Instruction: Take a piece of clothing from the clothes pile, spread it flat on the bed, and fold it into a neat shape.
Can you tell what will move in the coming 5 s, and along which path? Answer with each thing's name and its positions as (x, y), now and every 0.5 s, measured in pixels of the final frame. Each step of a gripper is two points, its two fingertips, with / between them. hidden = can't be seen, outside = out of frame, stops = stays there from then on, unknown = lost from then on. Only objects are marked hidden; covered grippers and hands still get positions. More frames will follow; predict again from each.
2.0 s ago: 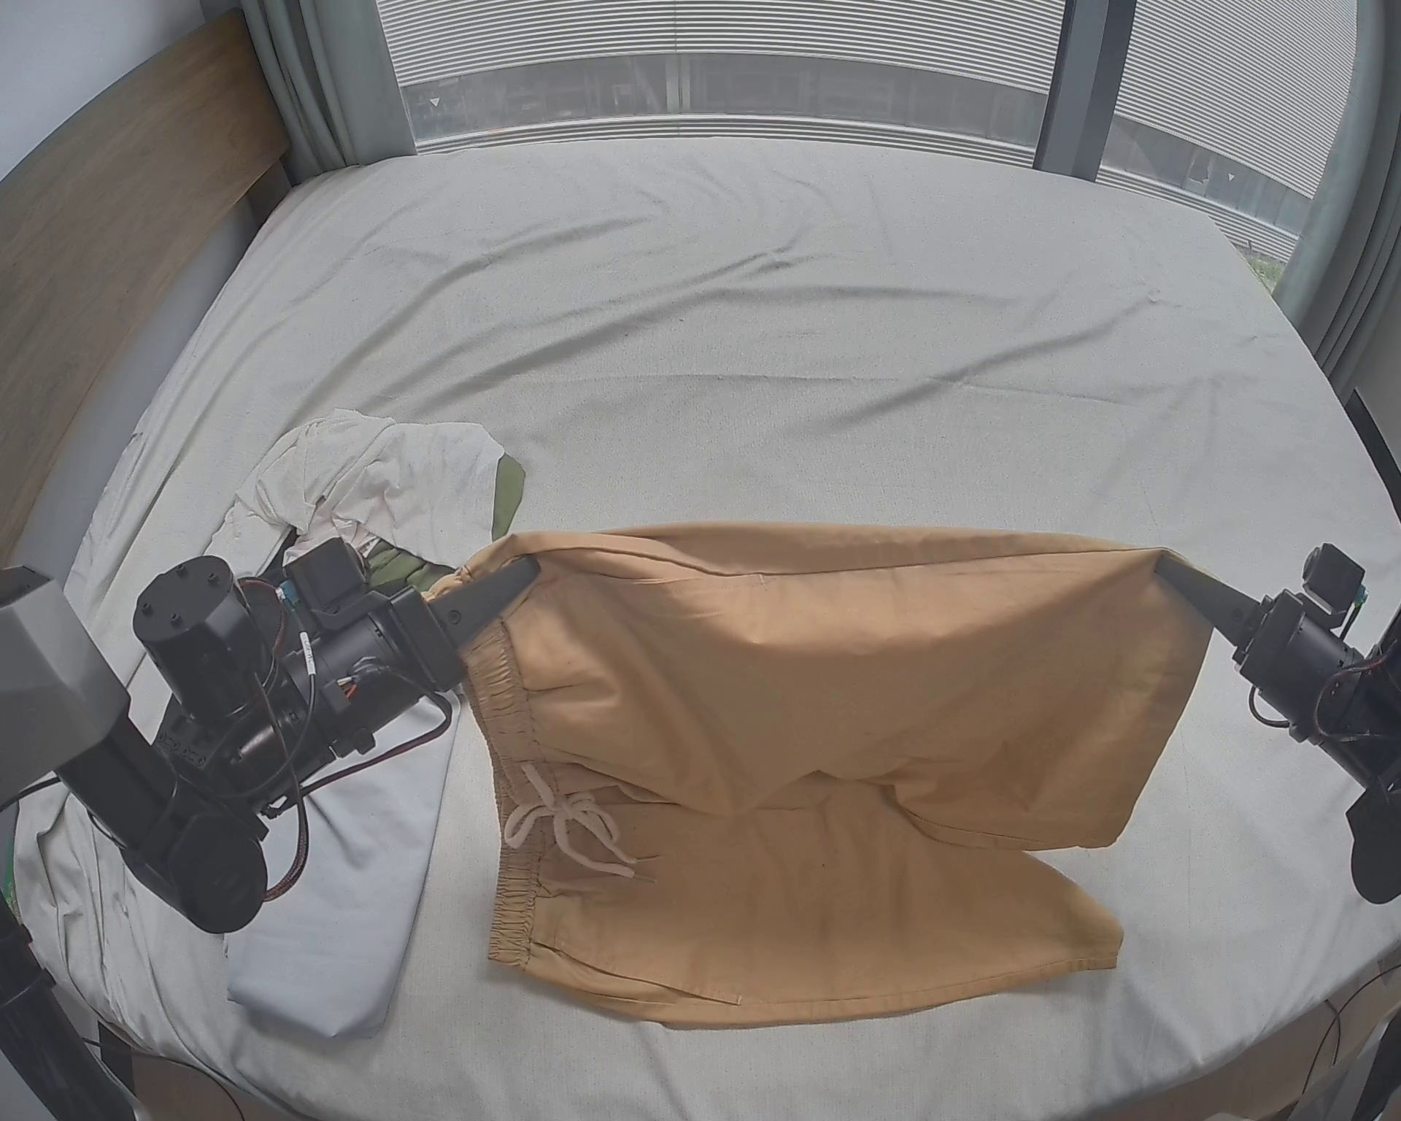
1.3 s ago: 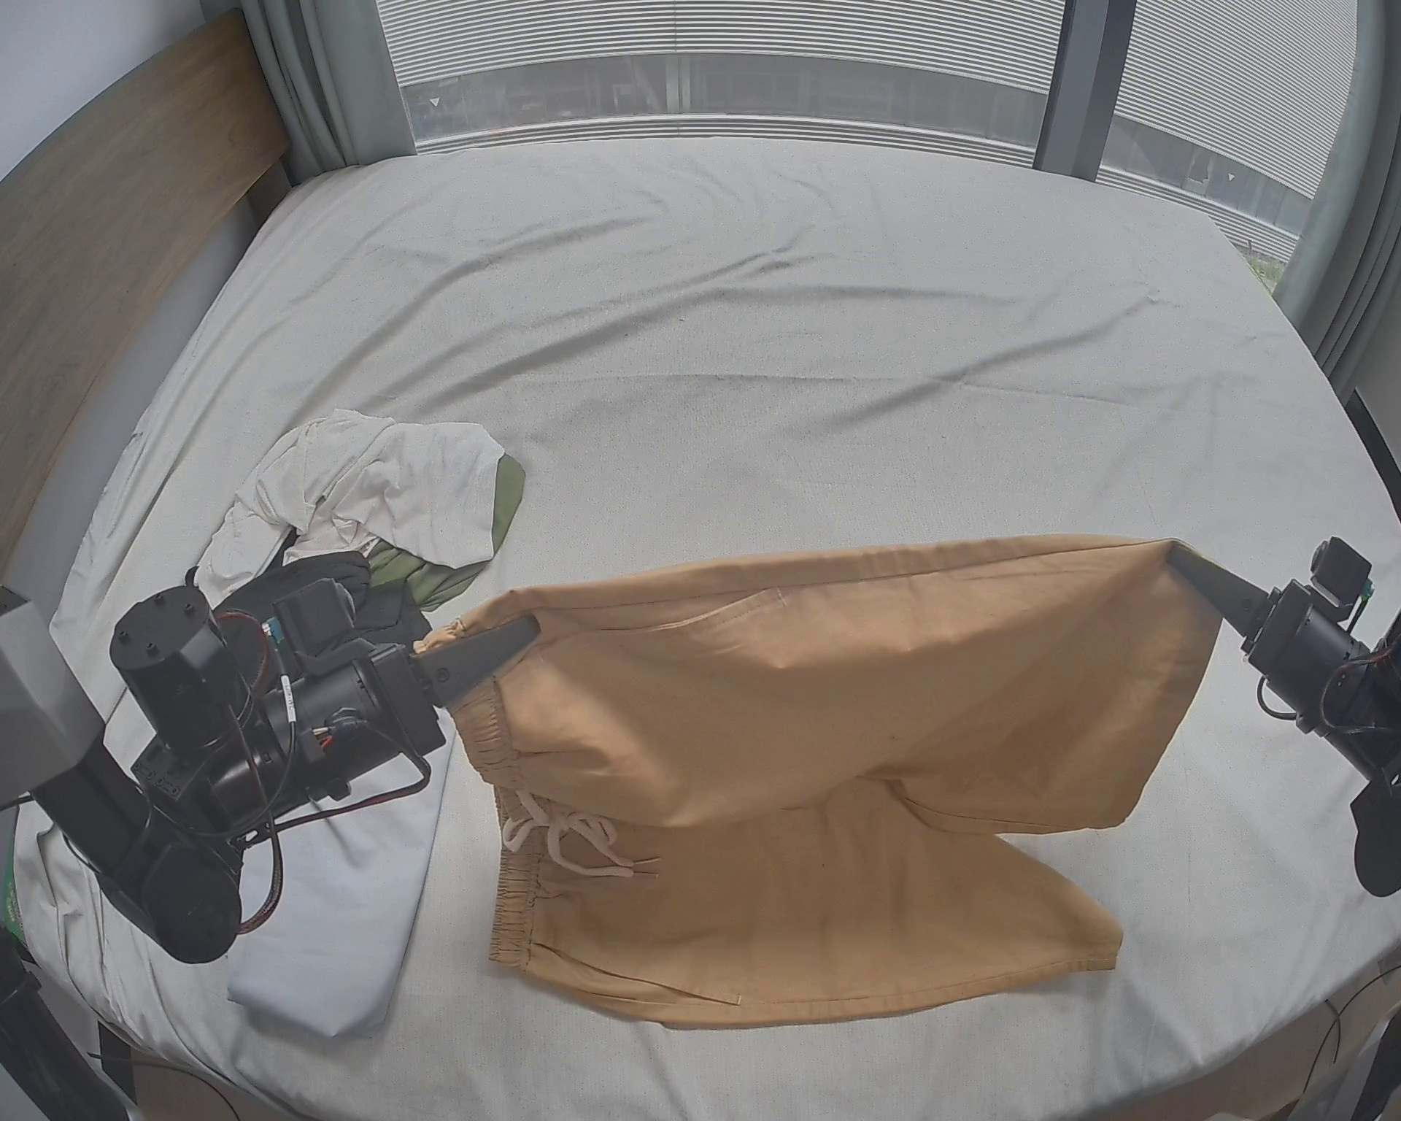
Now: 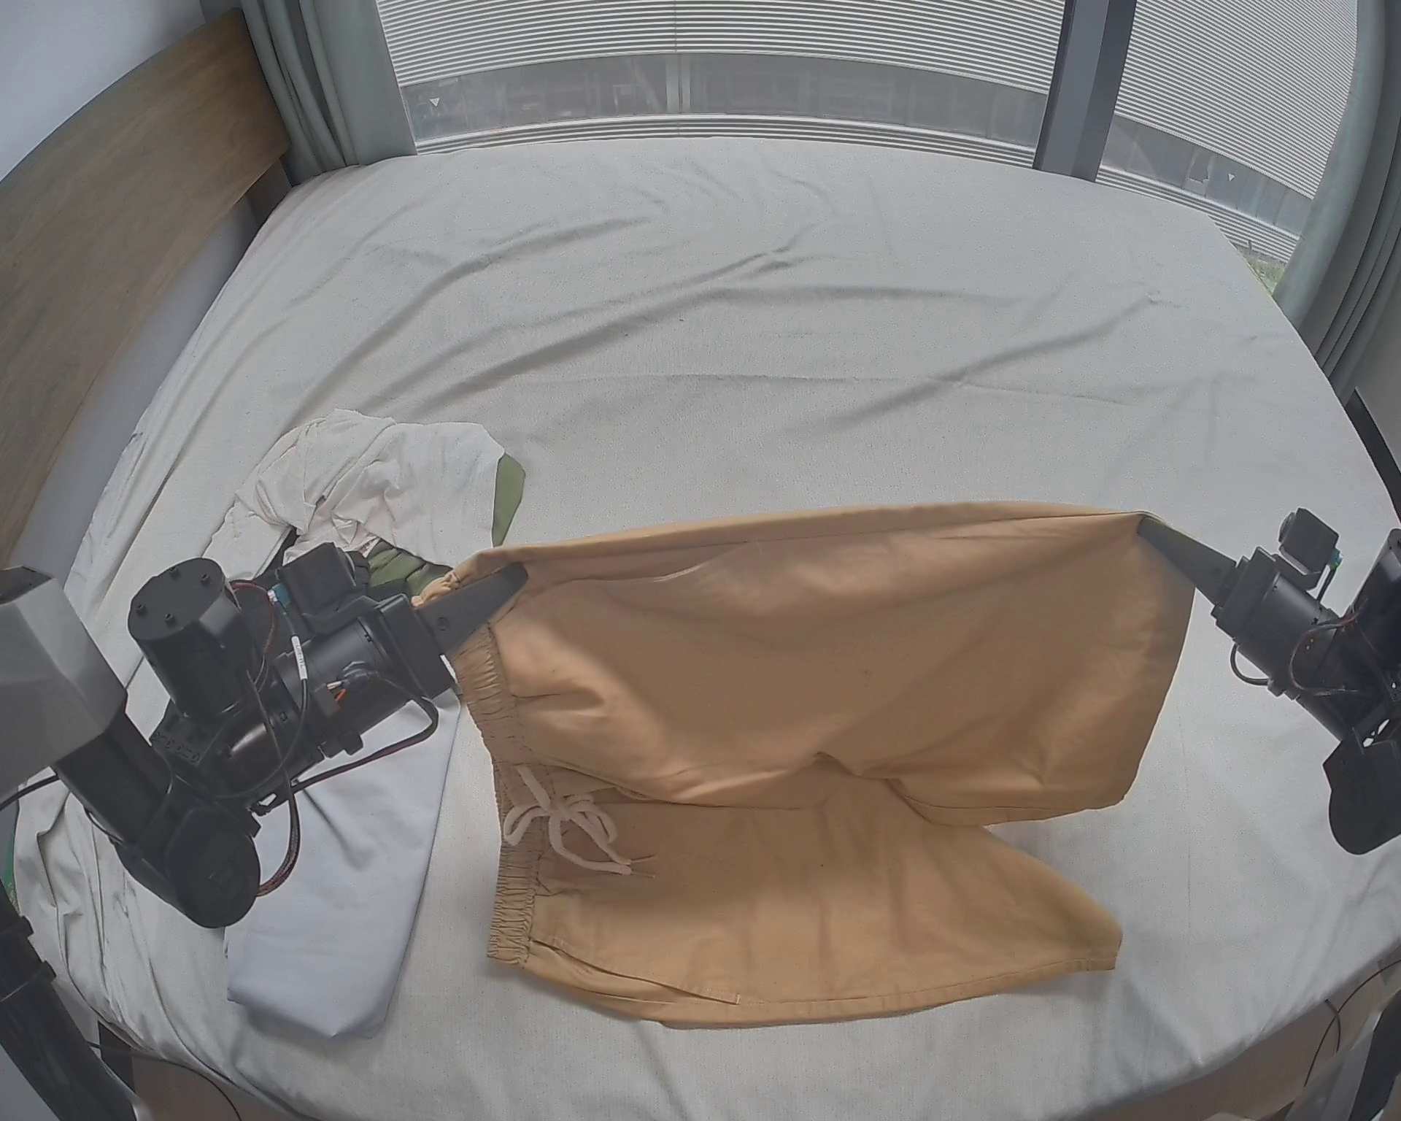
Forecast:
tan drawstring shorts: (803, 751) (806, 742) (803, 731) (795, 733) (786, 736) (773, 762) stops
robot's left gripper: (515, 571)/(518, 570) (527, 548)/(530, 547) (533, 522)/(537, 520) (540, 507)/(543, 505) (535, 512)/(554, 503) (523, 544)/(576, 508) (472, 610)/(525, 574) (450, 659)/(506, 643) (468, 677)/(526, 664) (474, 685)/(532, 673) (476, 691)/(535, 678)
robot's right gripper: (1147, 517)/(1147, 518) (1129, 501)/(1129, 502) (1105, 479)/(1106, 481) (1085, 479)/(1086, 481) (1076, 484)/(1083, 492) (1066, 511)/(1091, 538) (1067, 620)/(1100, 632) (1057, 746)/(1097, 745) (1044, 854)/(1086, 853) (1023, 900)/(1065, 901) (991, 888)/(1023, 902)

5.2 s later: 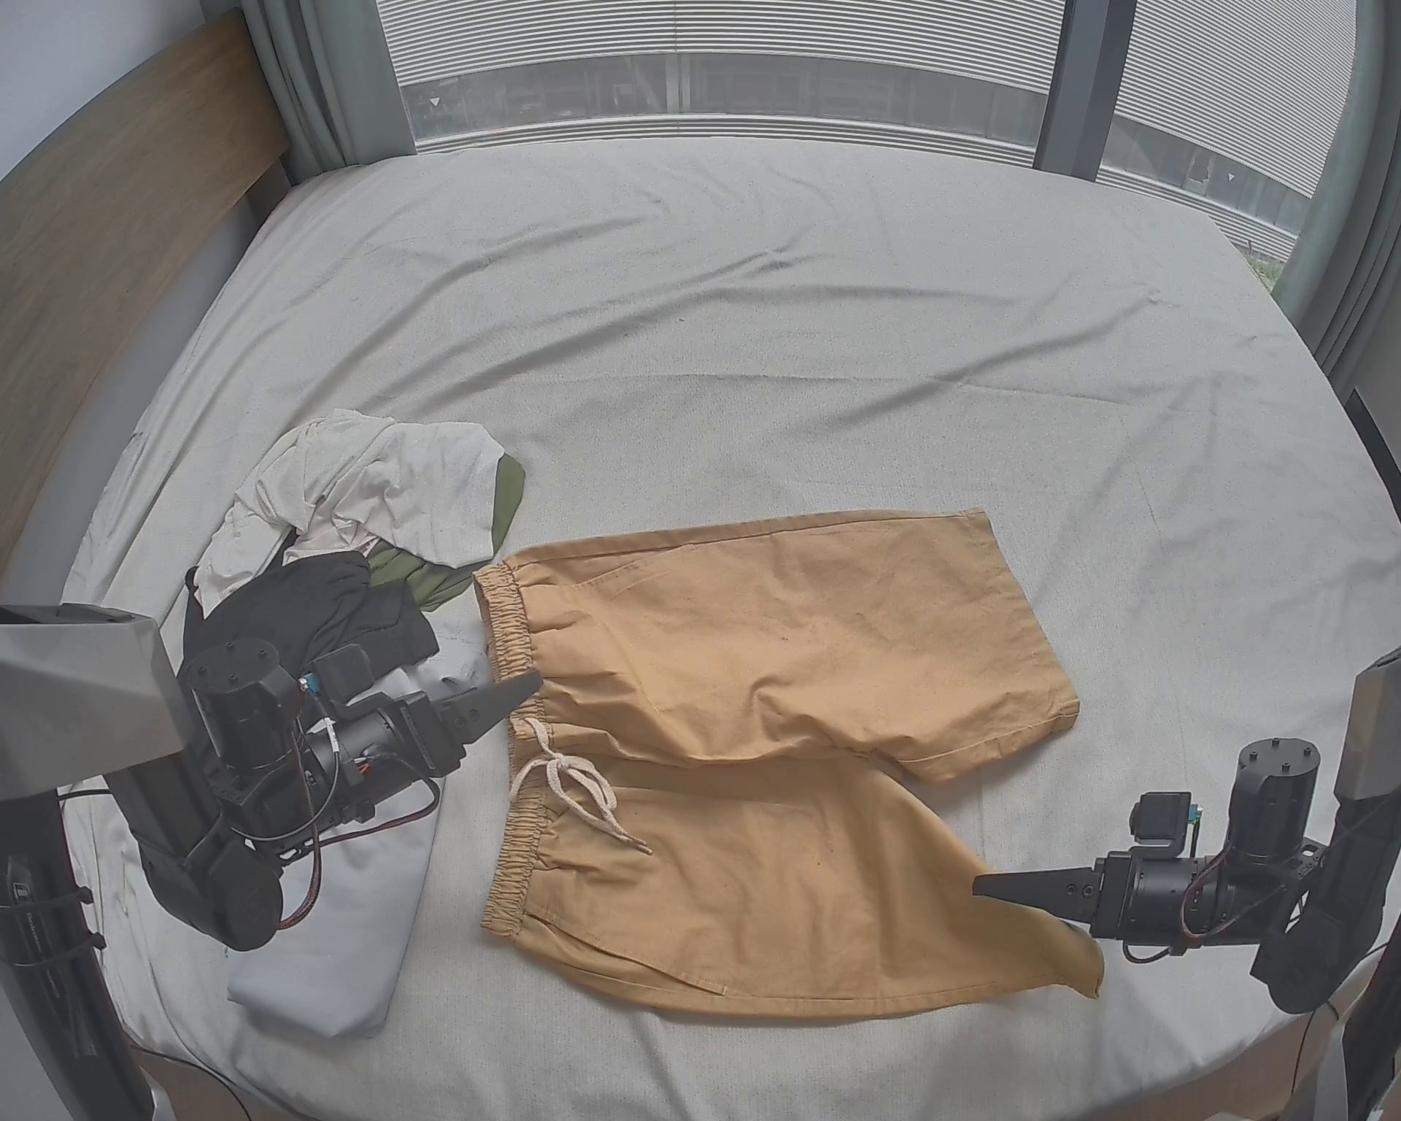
robot's right gripper: (976, 882)/(1003, 891) (938, 913)/(965, 915) (853, 955)/(901, 952) (836, 970)/(888, 967) (825, 975)/(884, 973) (838, 948)/(879, 953) (965, 791)/(991, 814) (1016, 847)/(1058, 853) (985, 904)/(1031, 911) (955, 912)/(1001, 923) (966, 853)/(1003, 873)

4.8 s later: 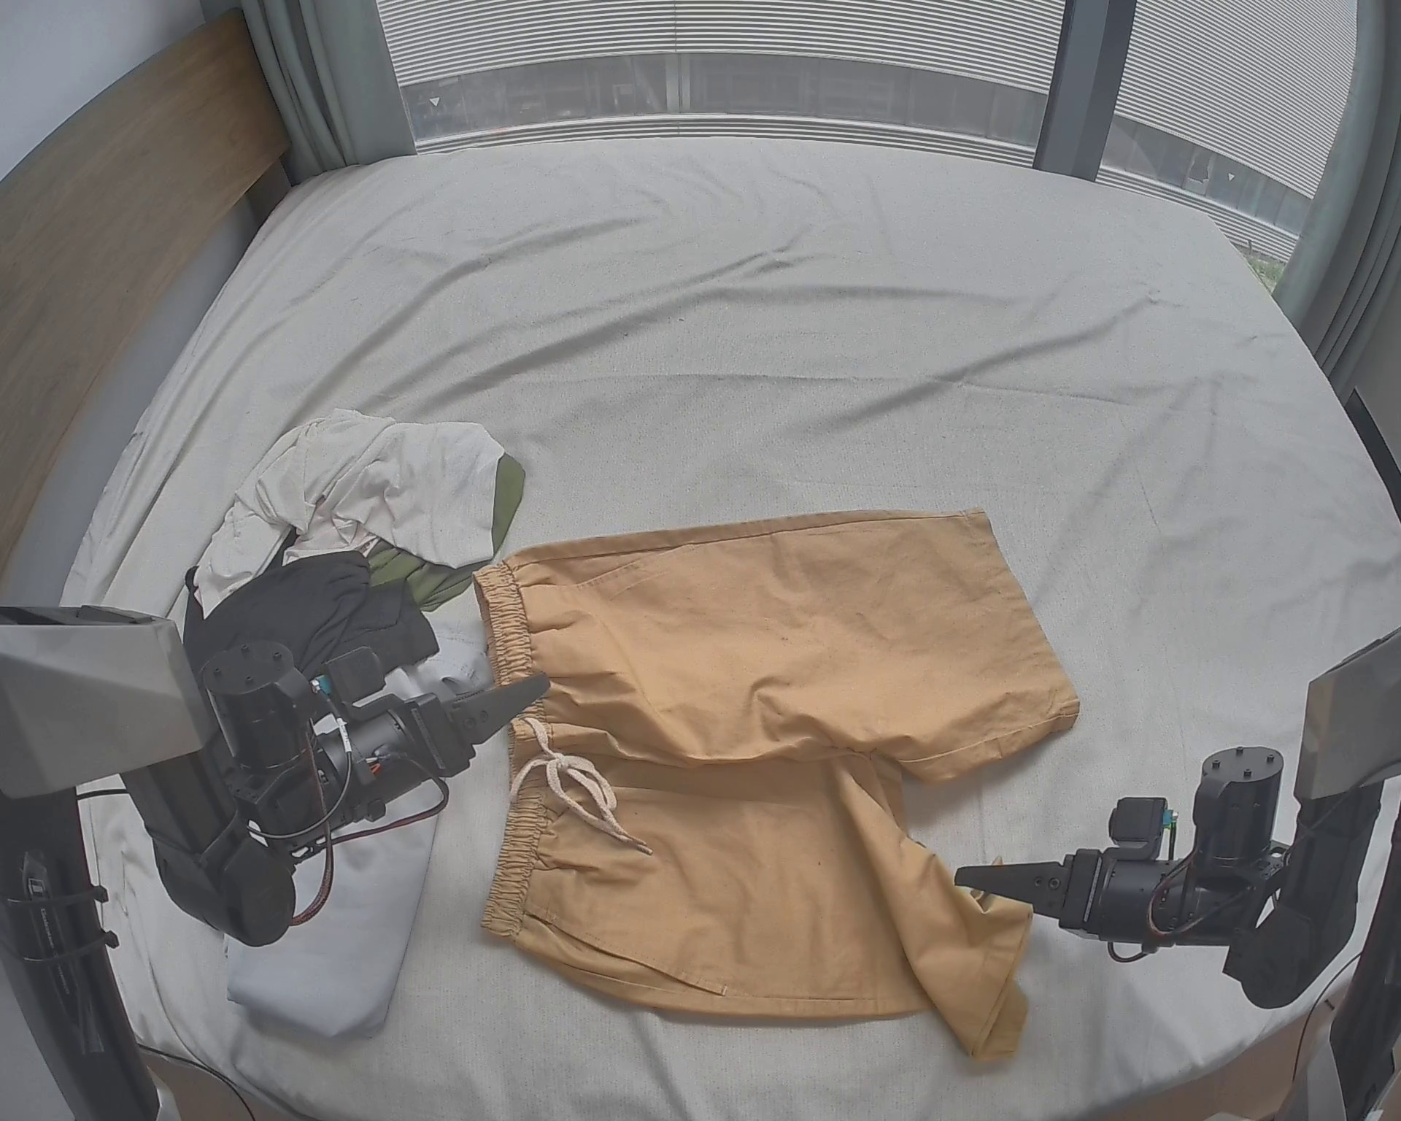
robot's left gripper: (484, 693)/(543, 680) (483, 693)/(542, 680) (483, 692)/(541, 680) (482, 691)/(541, 679) (483, 691)/(542, 679) (483, 692)/(542, 679) (483, 695)/(542, 683) (484, 702)/(543, 689) (485, 705)/(544, 693) (485, 721)/(545, 711) (470, 797)/(533, 800)
robot's right gripper: (962, 868)/(1001, 887) (962, 848)/(1000, 868) (952, 849)/(992, 873) (976, 859)/(979, 860) (998, 837)/(1000, 838) (1044, 782)/(1046, 784) (1070, 740)/(1072, 742) (1078, 725)/(1081, 727) (1074, 717)/(1083, 724) (1092, 652)/(1130, 684) (1086, 647)/(1119, 666)

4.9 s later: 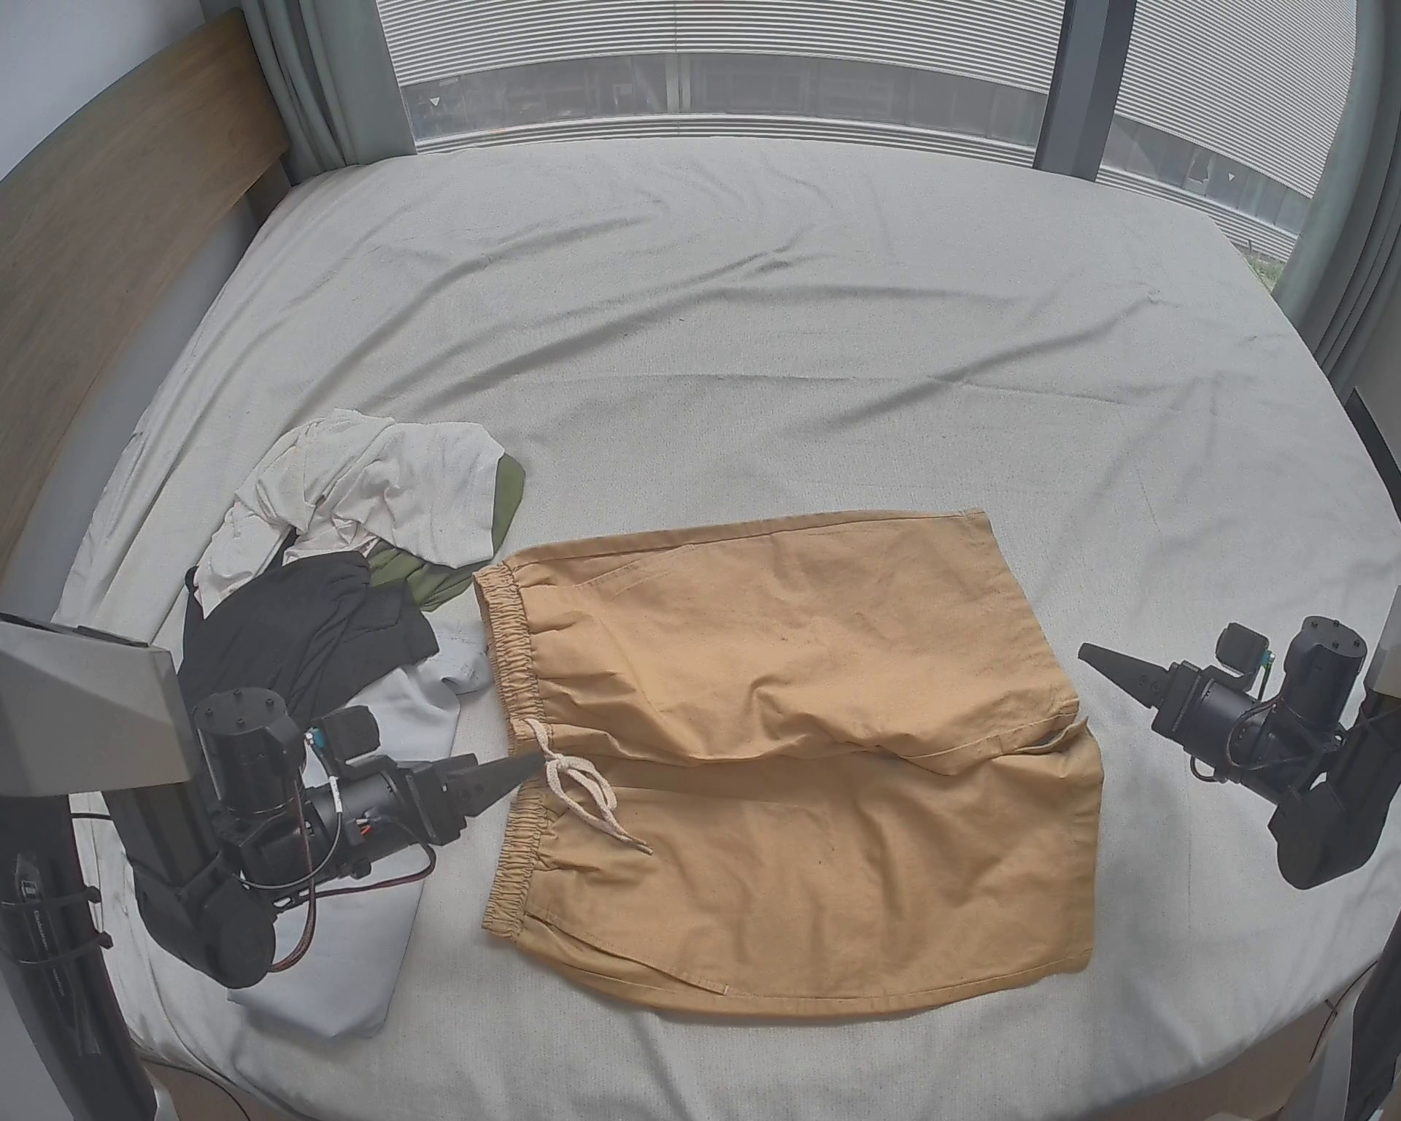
robot's left gripper: (473, 768)/(537, 768) (454, 861)/(514, 867) (469, 908)/(533, 917) (489, 916)/(553, 925) (515, 938)/(521, 939) (503, 960)/(508, 961) (508, 962)/(514, 963) (513, 962)/(518, 964) (513, 962)/(519, 963) (508, 957)/(514, 959) (496, 974)/(502, 975)
robot's right gripper: (1086, 646)/(1120, 666) (1076, 657)/(1110, 672) (1080, 653)/(1114, 667) (1081, 652)/(1115, 666) (1084, 669)/(1120, 680) (1064, 828)/(1113, 817) (1064, 941)/(1116, 925) (1052, 957)/(1105, 942) (1060, 958)/(1067, 956) (1072, 974)/(1075, 974) (1080, 979)/(1083, 978)

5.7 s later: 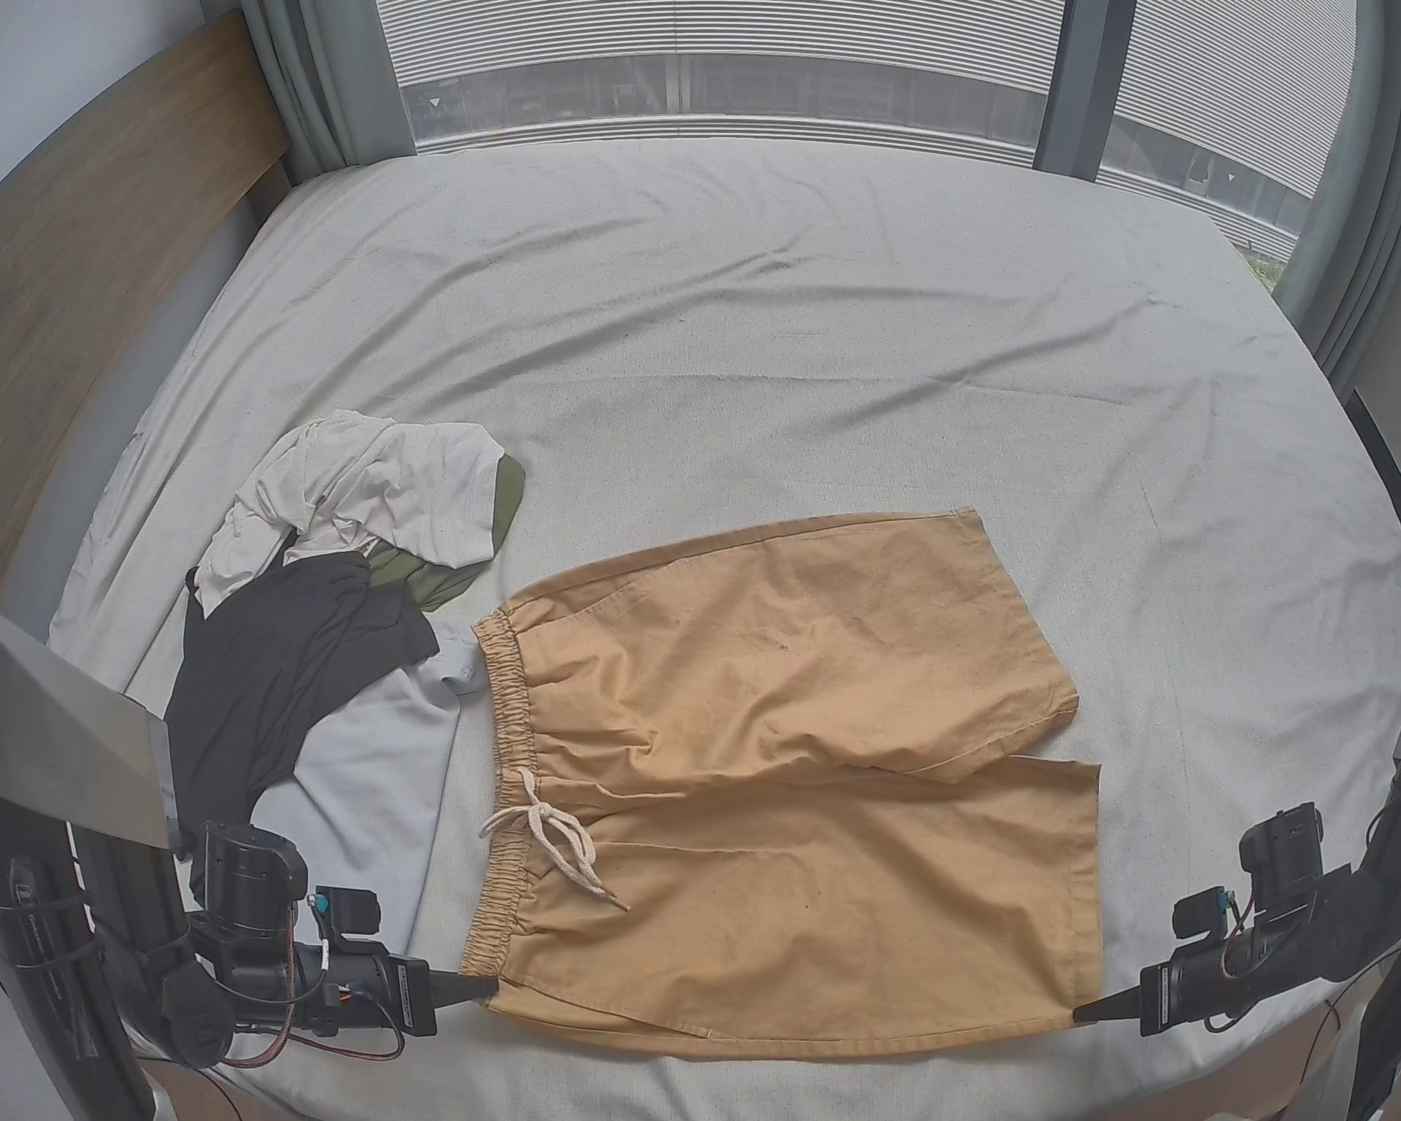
robot's left gripper: (488, 985)/(494, 986) (488, 983)/(494, 985) (489, 986)/(495, 987) (489, 987)/(495, 988) (470, 1002)/(522, 1021) (399, 907)/(461, 911) (343, 830)/(388, 813) (379, 893)/(438, 903) (427, 965)/(492, 980) (458, 971)/(524, 989) (492, 977)/(497, 978)
robot's right gripper: (1078, 1012)/(1081, 1011) (1080, 1011)/(1083, 1010) (1077, 1021)/(1081, 1020) (1077, 1020)/(1081, 1019) (1052, 1022)/(1105, 1004) (1121, 922)/(1179, 914) (1164, 876)/(1216, 875) (1115, 941)/(1168, 928) (1099, 950)/(1154, 933) stops

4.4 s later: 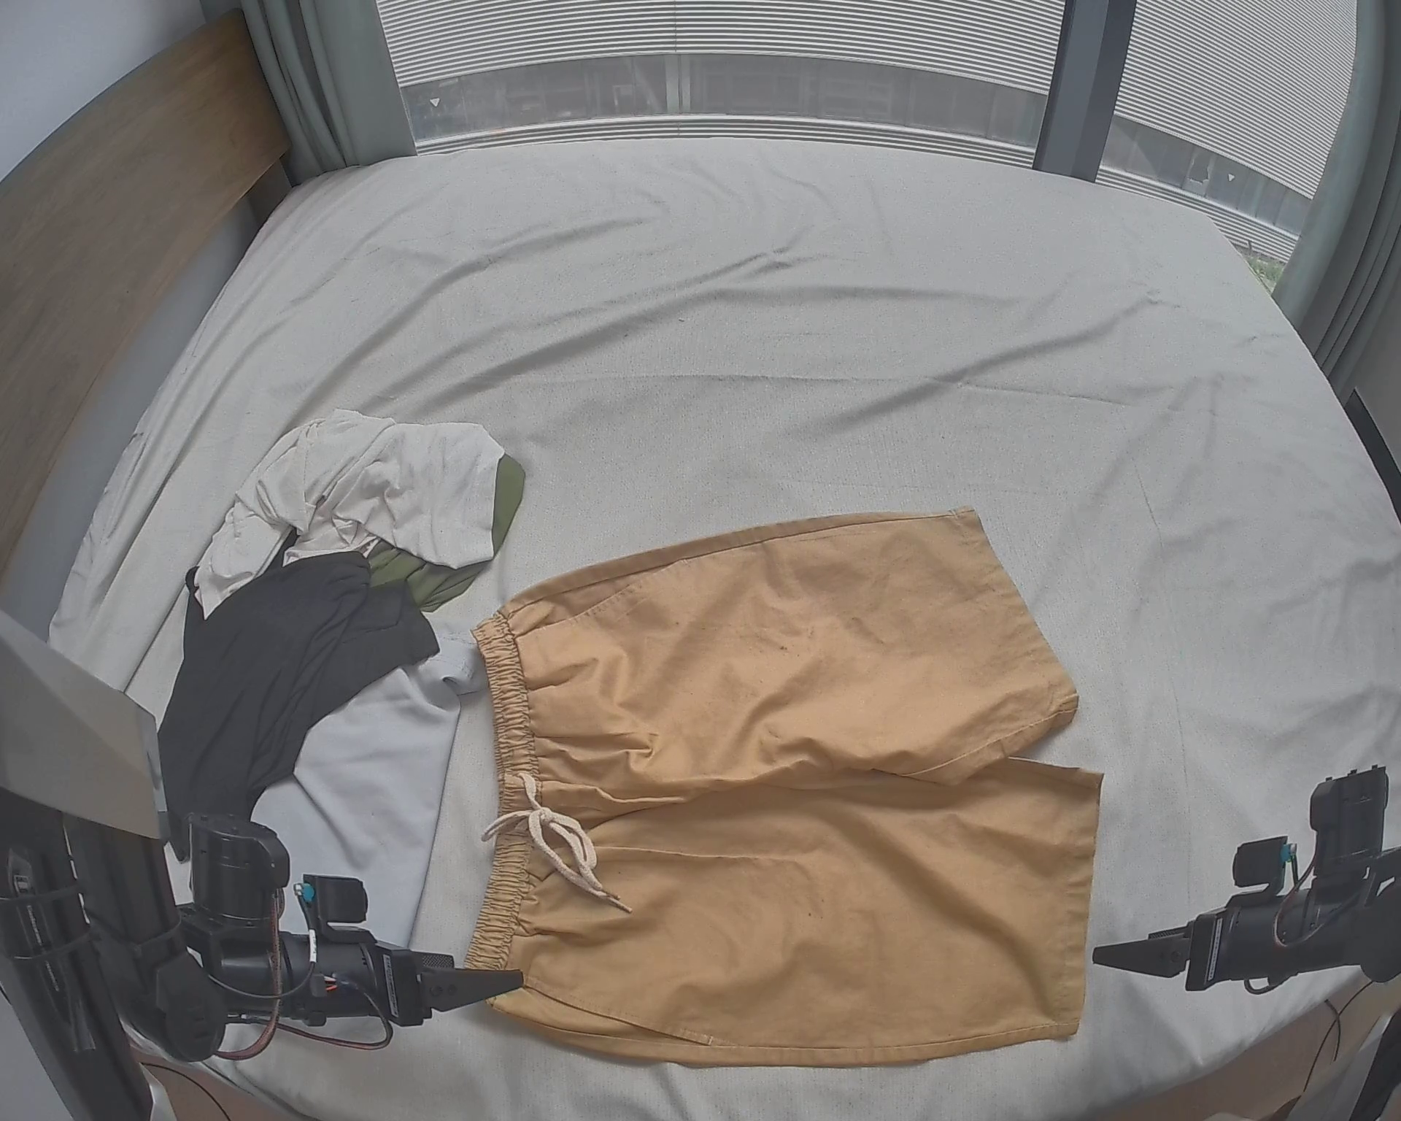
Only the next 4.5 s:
robot's left gripper: (454, 965)/(520, 983) (489, 984)/(496, 985) (497, 980)/(502, 982) (496, 976)/(501, 978) (495, 972)/(501, 974) (495, 969)/(500, 971) (485, 963)/(489, 963) (478, 1003)/(483, 1004) (467, 967)/(472, 969) (461, 883)/(464, 885)
robot's right gripper: (1098, 951)/(1152, 934) (1098, 952)/(1153, 935) (1084, 974)/(1139, 959) (1042, 1014)/(1103, 998) (1031, 1036)/(1080, 1023) (1056, 1026)/(1059, 1025) (1077, 1026)/(1080, 1025) (1088, 1041)/(1091, 1040) (1091, 985)/(1095, 984) (1094, 867)/(1097, 866)

